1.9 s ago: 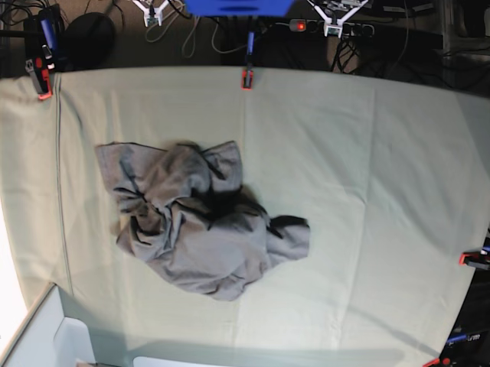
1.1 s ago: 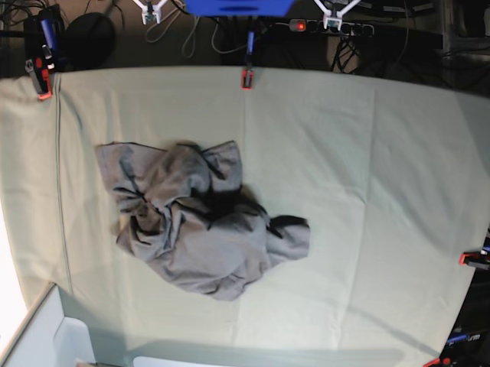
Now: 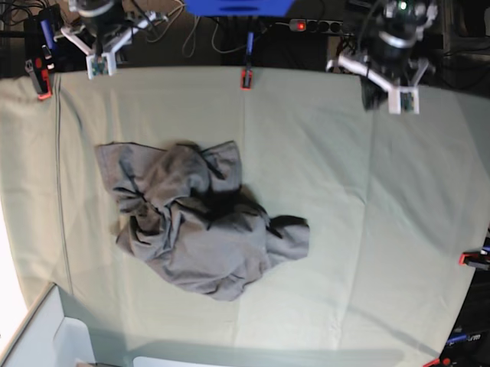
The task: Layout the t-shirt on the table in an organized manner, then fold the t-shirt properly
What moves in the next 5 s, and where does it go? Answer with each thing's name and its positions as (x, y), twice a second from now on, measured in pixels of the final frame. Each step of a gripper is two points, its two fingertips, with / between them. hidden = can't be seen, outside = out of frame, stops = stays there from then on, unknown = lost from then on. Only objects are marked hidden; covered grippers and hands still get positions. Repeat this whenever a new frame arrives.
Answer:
gray t-shirt: (201, 221) (201, 221) (201, 221) (201, 219) (282, 196) (319, 185) (322, 184) (321, 186) (312, 196) (291, 243) (251, 233)
robot's left gripper: (366, 106)/(366, 106) (277, 171)/(250, 169) (236, 165)/(212, 161) (257, 163)/(255, 162) (400, 194)/(398, 195) (443, 168)/(442, 169) (446, 165)/(445, 166) (446, 164)/(445, 165) (448, 185)/(446, 186) (450, 272)/(449, 273) (366, 287)/(345, 295)
robot's right gripper: (124, 57)/(123, 58) (126, 66)/(122, 67) (130, 72)/(116, 73) (128, 87)/(114, 88) (128, 108)/(113, 109) (190, 160)/(175, 164) (245, 229)/(220, 235) (243, 218)/(219, 225) (170, 251)/(168, 251) (92, 280)/(90, 279) (89, 259)/(87, 258)

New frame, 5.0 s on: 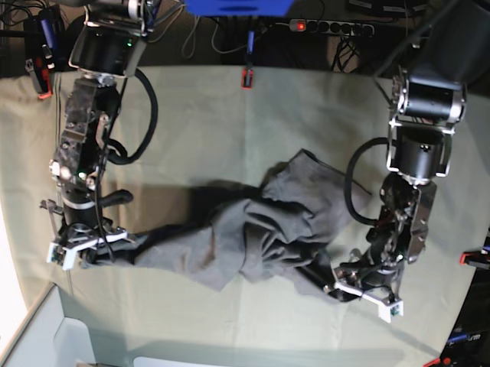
gray t-shirt: (251, 233) (249, 231) (247, 229) (254, 250) (254, 255) (213, 255) (196, 243) (196, 243) (199, 245) (207, 248) (231, 241)
robot's left gripper: (366, 287)/(345, 295) (382, 212)/(359, 219) (349, 203)/(348, 203) (425, 317)/(424, 318) outside outside outside (302, 262)/(267, 266) (292, 237)/(262, 242) (297, 291)/(296, 291) (408, 305)/(407, 305)
robot's right gripper: (89, 259)/(87, 258) (88, 245)/(86, 244) (89, 226)/(87, 225) (95, 219)/(92, 219) (115, 185)/(113, 185) (83, 183)/(80, 182) (82, 186)/(80, 186) (84, 190)/(82, 189) (83, 188)/(81, 188) (80, 198)/(77, 197) (121, 214)/(118, 214)

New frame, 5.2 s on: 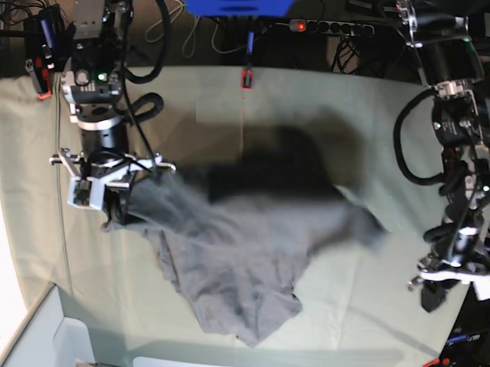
gray t-shirt: (242, 237) (241, 225) (240, 224) (235, 219) (231, 221) (243, 220) (262, 206) (259, 215) (273, 207) (307, 194) (308, 191)
robot's left gripper: (427, 307)/(427, 307) (372, 318)/(371, 319) (382, 206)/(359, 219) (366, 178)/(343, 190) (352, 197)/(351, 198) (421, 238)/(420, 239) (460, 201)/(459, 202) (445, 296)/(444, 297) (472, 207)/(472, 208) outside outside
robot's right gripper: (121, 220)/(119, 220) (117, 234)/(114, 233) (121, 235)/(109, 233) (121, 234)/(109, 232) (115, 233)/(104, 232) (112, 234)/(100, 232) (112, 236)/(101, 234) (112, 220)/(101, 219) (121, 235)/(111, 234) (169, 261)/(160, 262) (207, 251)/(177, 255)

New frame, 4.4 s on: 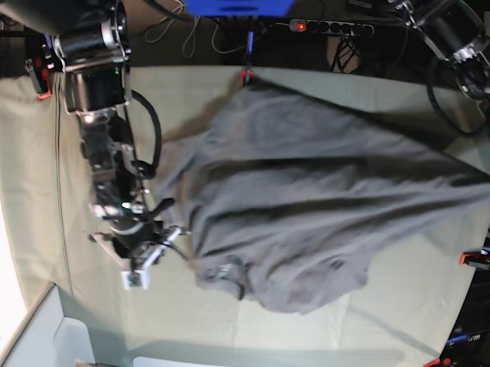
gray t-shirt: (307, 194) (308, 192) (309, 190) (309, 190) (312, 202) (325, 282) (316, 320) (282, 260) (284, 224) (296, 214) (299, 211)
robot's left gripper: outside outside outside outside outside outside (454, 319)/(453, 320) (444, 201)/(444, 202) (467, 192)/(467, 193) outside (487, 178)/(486, 179)
robot's right gripper: (155, 260)/(145, 260) (205, 262)/(178, 265) (222, 249)/(190, 256) (225, 228)/(195, 235) (216, 266)/(212, 267) outside (143, 303)/(138, 303) (142, 190)/(135, 190) (118, 232)/(92, 231) (173, 249)/(149, 252) (183, 242)/(160, 246)

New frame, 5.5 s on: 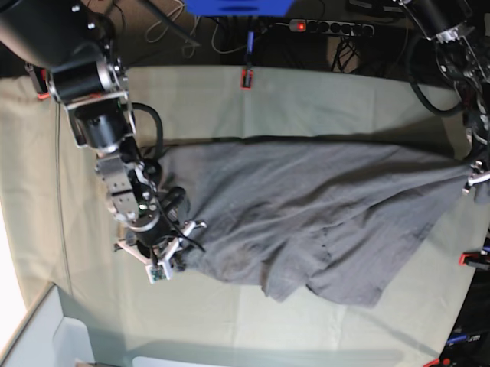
gray t-shirt: (299, 211) (276, 228) (245, 284) (267, 342) (235, 288) (238, 237) (239, 230) (239, 229) (239, 229) (239, 228) (239, 223)
robot's left gripper: (486, 177)/(486, 178) (486, 192)/(485, 193) (453, 353)/(453, 354) outside (404, 324)/(403, 325) (418, 185)/(417, 186) (421, 167)/(421, 168) (422, 169)/(421, 170) (422, 169)/(421, 170) (422, 171)/(421, 172) (422, 173)/(422, 174)
robot's right gripper: (178, 261)/(172, 262) (119, 295)/(116, 295) outside outside (64, 301)/(61, 301) (75, 163)/(73, 163) (64, 137)/(46, 136) (120, 226)/(101, 228) (139, 221)/(123, 222) (135, 204)/(134, 204) (131, 204)/(129, 204)

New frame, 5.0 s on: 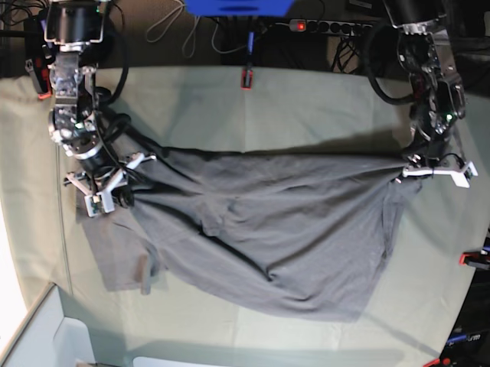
gray t-shirt: (239, 223) (239, 223) (239, 223) (238, 221) (231, 211) (229, 209) (229, 209) (230, 210) (228, 230) (223, 290) (218, 343)
robot's left gripper: (422, 173)/(422, 174) (423, 175)/(422, 176) (423, 175)/(422, 176) (423, 178)/(422, 179) (422, 178)/(421, 179) (422, 182)/(421, 183) (422, 182)/(421, 183) (422, 182)/(422, 183) (430, 243)/(429, 244) outside outside
robot's right gripper: (131, 204)/(129, 204) (142, 196)/(121, 200) (140, 192)/(138, 192) (140, 173)/(139, 174) (199, 97)/(197, 98) (210, 83)/(182, 102) (223, 77)/(197, 91) (204, 95)/(198, 98) (123, 205)/(122, 205) outside outside

